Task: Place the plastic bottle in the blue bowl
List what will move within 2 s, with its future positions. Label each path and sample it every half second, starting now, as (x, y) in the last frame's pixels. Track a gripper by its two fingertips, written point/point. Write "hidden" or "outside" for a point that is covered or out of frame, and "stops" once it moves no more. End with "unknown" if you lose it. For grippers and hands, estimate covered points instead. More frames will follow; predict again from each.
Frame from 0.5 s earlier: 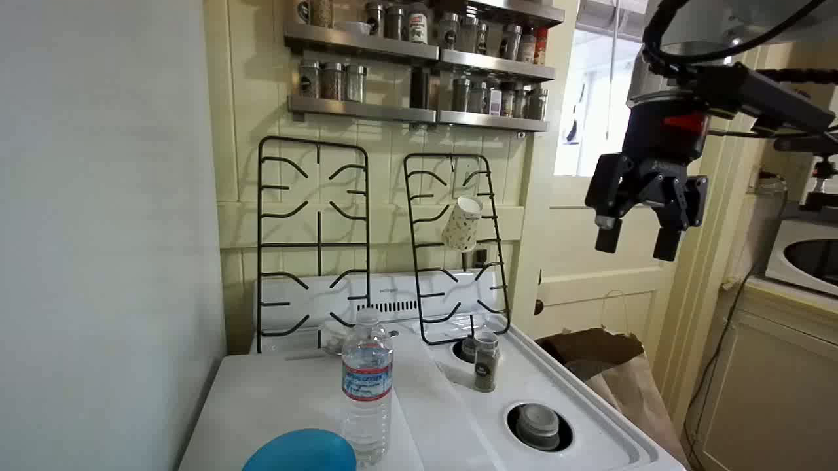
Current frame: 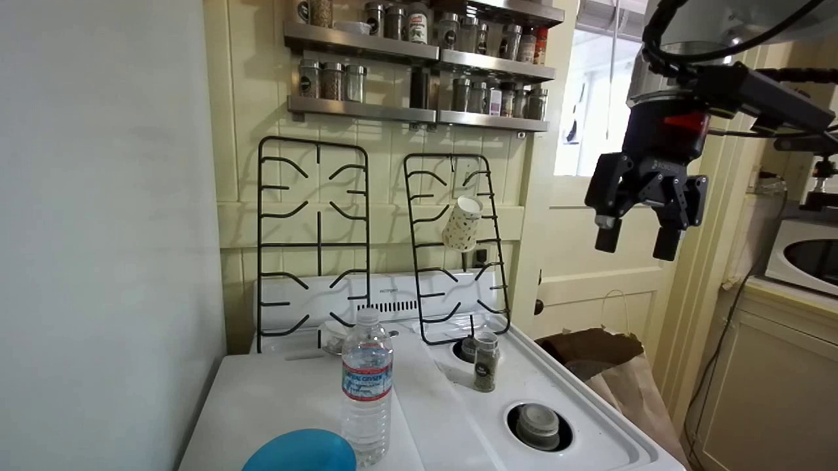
gripper: (661, 260)/(608, 254) (661, 260)/(608, 254) (661, 260)/(608, 254) (634, 251)/(583, 244) (506, 250)/(457, 247)

